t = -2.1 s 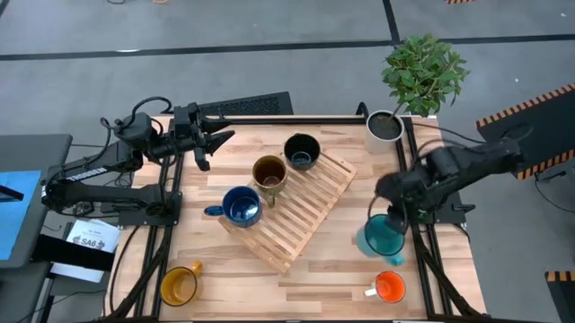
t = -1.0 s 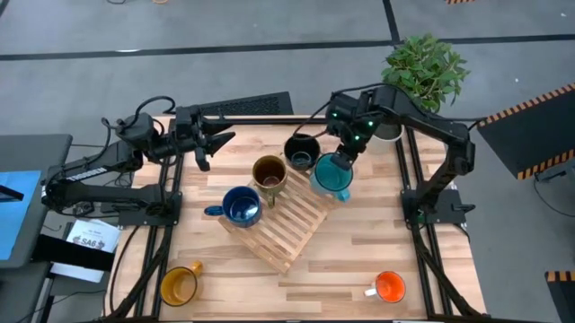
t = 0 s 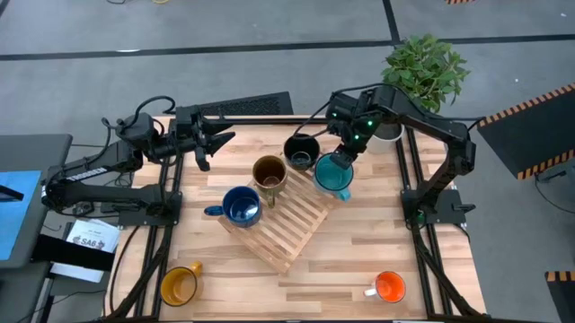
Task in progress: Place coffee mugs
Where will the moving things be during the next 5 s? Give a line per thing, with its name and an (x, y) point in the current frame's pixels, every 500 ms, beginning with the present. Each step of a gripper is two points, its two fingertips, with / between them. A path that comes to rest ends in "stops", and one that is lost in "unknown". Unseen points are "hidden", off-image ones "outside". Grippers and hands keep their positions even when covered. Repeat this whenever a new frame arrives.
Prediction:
teal mug: (333, 176) (332, 173) (332, 173) (332, 173) (332, 173) (333, 172) (334, 170) (335, 167) (335, 165) (334, 162) (333, 159)
robot's right gripper: (339, 164)/(341, 162) (339, 161)/(342, 157) (339, 152)/(346, 143) (350, 163)/(353, 153) (342, 206)/(344, 202) (334, 210)/(334, 210) (353, 192)/(353, 192) (353, 177)/(353, 177) (353, 164)/(353, 164) (356, 159)/(356, 159) (380, 206)/(380, 206)

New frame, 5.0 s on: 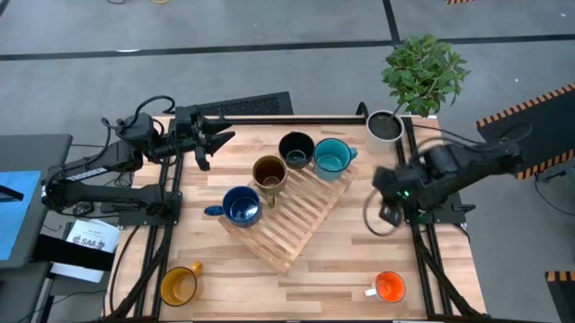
orange and white mug: (387, 286) (387, 286) (387, 286) (380, 280) (361, 265) (341, 207) (325, 199) (322, 200) (320, 199) stops
robot's right gripper: (380, 206)/(380, 206) (396, 262)/(400, 253) (395, 280)/(400, 267) (390, 284)/(395, 270) (382, 271)/(382, 270) (350, 200)/(351, 200) (333, 191)/(334, 191) (324, 192)/(327, 189) (320, 186)/(325, 180) (332, 177)/(338, 167) (349, 221)/(350, 219)

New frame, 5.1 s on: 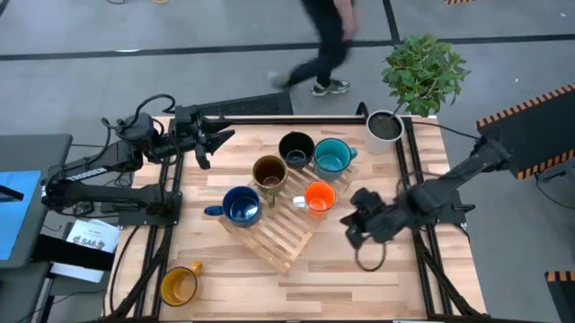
amber glass mug: (181, 285) (181, 285) (181, 285) (181, 285) (181, 285) (181, 285) (181, 285) (181, 286) (193, 283) (225, 271) (257, 259)
robot's left gripper: (232, 122)/(234, 130) (232, 122)/(234, 130) (232, 124)/(234, 132) (222, 198)/(218, 203) (192, 255)/(192, 263) (182, 260)/(182, 270) (183, 262)/(183, 272) (180, 270)/(180, 271) (181, 285)/(180, 285) (257, 259)/(257, 259) (270, 247)/(270, 247)
robot's right gripper: (341, 223)/(341, 223) (321, 217)/(321, 217) (324, 212)/(324, 212) (348, 190)/(349, 190) (348, 185)/(349, 185) stops

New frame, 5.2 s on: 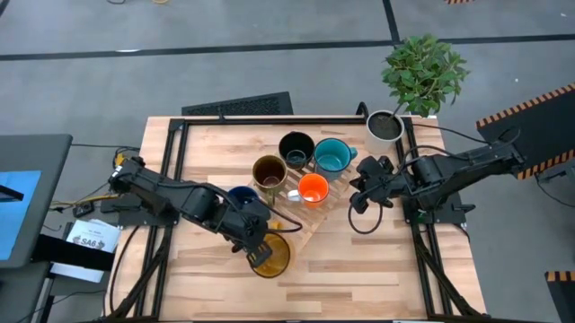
amber glass mug: (270, 254) (272, 244) (277, 240) stops
robot's left gripper: (262, 241)/(262, 241) (265, 229)/(265, 230) (269, 223)/(270, 224) (273, 213)/(276, 219) (270, 185)/(272, 195) (249, 177)/(249, 177) (227, 173)/(227, 173) (216, 179)/(216, 179) (217, 182)/(217, 182) (224, 183)/(224, 183) (226, 187)/(226, 187)
robot's right gripper: (349, 184)/(349, 184) (348, 184)/(348, 184) (348, 184)/(348, 184) (348, 184)/(348, 184) (346, 184)/(347, 184) (345, 183)/(345, 183) (345, 182)/(346, 182) (345, 187)/(346, 187) (345, 189)/(345, 189) (360, 195)/(360, 195) (371, 189)/(371, 189)

